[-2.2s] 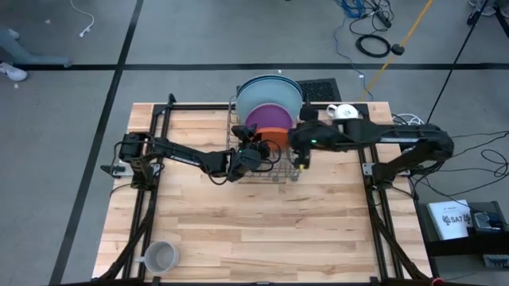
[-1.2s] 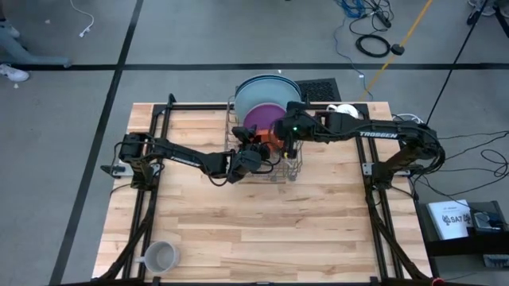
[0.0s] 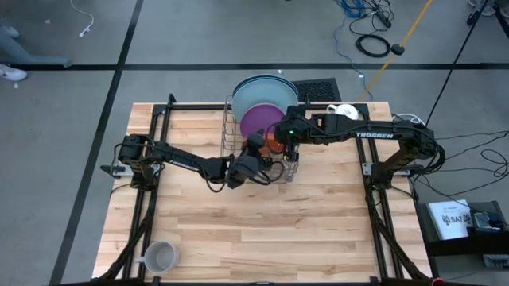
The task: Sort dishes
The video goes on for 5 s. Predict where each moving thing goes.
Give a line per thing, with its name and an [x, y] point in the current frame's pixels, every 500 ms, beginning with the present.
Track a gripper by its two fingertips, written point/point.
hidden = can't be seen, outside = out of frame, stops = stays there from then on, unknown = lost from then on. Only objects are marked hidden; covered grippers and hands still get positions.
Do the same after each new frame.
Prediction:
orange plate: [263, 144] [252, 133] [262, 137] [262, 155] [261, 154] [261, 154] [262, 153] [265, 150] [269, 143] [275, 141] [278, 147]
robot's left gripper: [263, 130]/[261, 135] [265, 124]/[265, 130] [261, 122]/[264, 129] [251, 112]/[257, 120] [242, 108]/[248, 115] [239, 112]/[246, 119] [239, 112]/[245, 119] [238, 110]/[245, 117] [244, 122]/[247, 132] [248, 118]/[248, 125] [253, 131]/[252, 139]
robot's right gripper: [280, 135]/[280, 135] [280, 138]/[280, 138] [279, 137]/[279, 137] [278, 144]/[278, 138] [278, 144]/[277, 135] [271, 141]/[271, 134] [270, 137]/[270, 131] [269, 133]/[269, 133] [274, 120]/[274, 120] [279, 114]/[279, 114] [280, 121]/[280, 121]

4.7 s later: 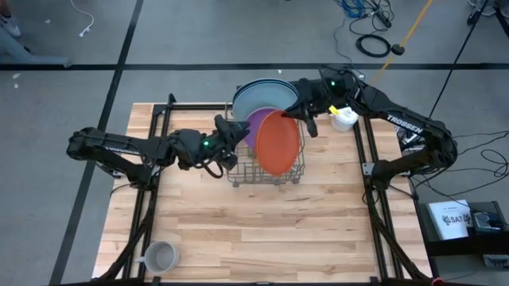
orange plate: [278, 142] [278, 151] [283, 150] [288, 150] [289, 148] [284, 145] [280, 141] [275, 138] [270, 138] [265, 132] [258, 129]
robot's left gripper: [250, 124]/[249, 130] [256, 137]/[253, 144] [259, 141]/[257, 148] [264, 146]/[263, 150] [264, 149]/[264, 151] [260, 152]/[260, 152] [255, 153]/[255, 153] [253, 156]/[253, 156] [253, 161]/[253, 161] [243, 155]/[243, 155] [231, 148]/[231, 148]
robot's right gripper: [280, 115]/[280, 115] [277, 126]/[277, 126] [274, 130]/[274, 130] [274, 133]/[274, 133] [273, 132]/[273, 132] [272, 130]/[271, 128] [270, 113]/[270, 110] [283, 97]/[283, 94] [295, 113]/[294, 109] [294, 120]/[292, 109] [287, 127]/[283, 117]

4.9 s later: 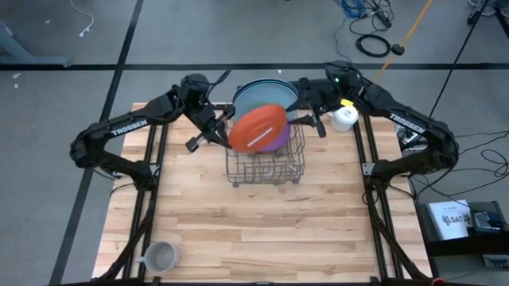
orange plate: [258, 128] [258, 131] [260, 129] [263, 125] [271, 120] [270, 128] [268, 137] [269, 140] [270, 145] [270, 150] [266, 149]
robot's left gripper: [232, 148]/[232, 148] [228, 145]/[228, 145] [231, 135]/[229, 137] [234, 120]/[229, 126] [235, 116]/[232, 123] [237, 114]/[234, 121] [247, 113]/[245, 120] [244, 120]/[242, 127] [250, 124]/[248, 131] [252, 132]/[249, 139] [254, 141]/[250, 147]
robot's right gripper: [286, 123]/[283, 112] [282, 128]/[279, 122] [288, 136]/[288, 136] [290, 135]/[290, 134] [290, 133]/[290, 133] [290, 140]/[290, 140] [288, 149]/[288, 148] [290, 154]/[290, 154] [291, 157]/[291, 157] stops

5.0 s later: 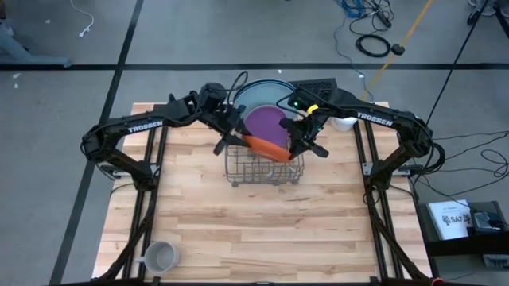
orange plate: [266, 149] [266, 141] [265, 134] [262, 129] [247, 116] [235, 105] [233, 103] [234, 106] [227, 98] stops
wire dish rack: [264, 146] [264, 146] [264, 146] [264, 146] [264, 146] [264, 146] [264, 146] [264, 146] [257, 146] [249, 148] [246, 149]
purple plate: [266, 128] [266, 128] [266, 129] [266, 129] [266, 129] [266, 129] [266, 129] [266, 129] [260, 129] [254, 130] [251, 131]
robot's left gripper: [254, 141]/[250, 147] [251, 152]/[250, 152] [251, 146]/[251, 146] [248, 140]/[248, 141] [233, 137]/[233, 137] [222, 121]/[222, 121] [221, 123]/[221, 123] [221, 125]/[221, 125] [215, 119]/[215, 119] stops
robot's right gripper: [288, 159]/[288, 159] [287, 156]/[286, 154] [296, 135]/[295, 125] [287, 163]/[286, 154] [284, 160]/[284, 156] [281, 155]/[281, 155] [300, 144]/[300, 144] [312, 138]/[312, 138] [295, 149]/[295, 149] [281, 162]/[281, 162] [285, 153]/[285, 153]

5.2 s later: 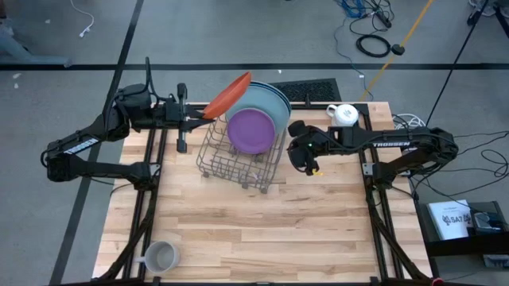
orange plate: [227, 95] [227, 95] [227, 95] [227, 95] [229, 98] [238, 106] [246, 113] [251, 124] [255, 135] [259, 145] [259, 147]
wire dish rack: [246, 149] [246, 149] [247, 149] [258, 149] [270, 154] stops
purple plate: [251, 131] [251, 131] [253, 132] [270, 139] [279, 155] stops
large blue plate: [257, 114] [257, 114] [260, 115] [285, 126] [301, 151] stops
robot's left gripper: [215, 117]/[215, 117] [215, 116]/[215, 117] [215, 116]/[215, 117] [215, 116]/[215, 117] [216, 119]/[216, 120] [226, 119]/[226, 120] [243, 118]/[243, 118] [251, 123]/[251, 123] [262, 144]/[262, 144] [264, 149]/[264, 149] [265, 153]/[265, 153]
robot's right gripper: [287, 151]/[287, 150] [284, 149]/[279, 141] [285, 148]/[284, 147] [283, 170]/[283, 169] [274, 191]/[274, 190] [271, 192]/[270, 188] [273, 191]/[270, 180] [282, 152]/[284, 138] [308, 128]/[312, 114] [312, 129]/[315, 115] [312, 129]/[315, 115]

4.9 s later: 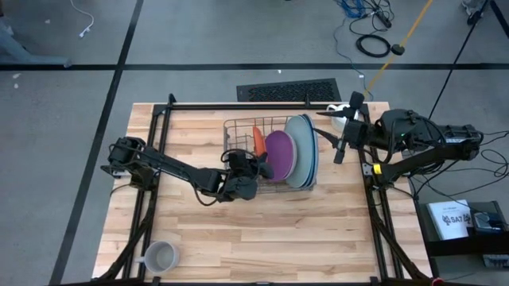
robot's left gripper: [265, 153]/[265, 153] [260, 146]/[260, 146] [261, 149]/[261, 149] [264, 153]/[264, 153] [271, 151]/[271, 151] [268, 153]/[268, 153] [267, 153]/[272, 153] [268, 151]/[276, 152] [267, 151]/[276, 152] [268, 148]/[276, 150] [270, 146]/[278, 149]

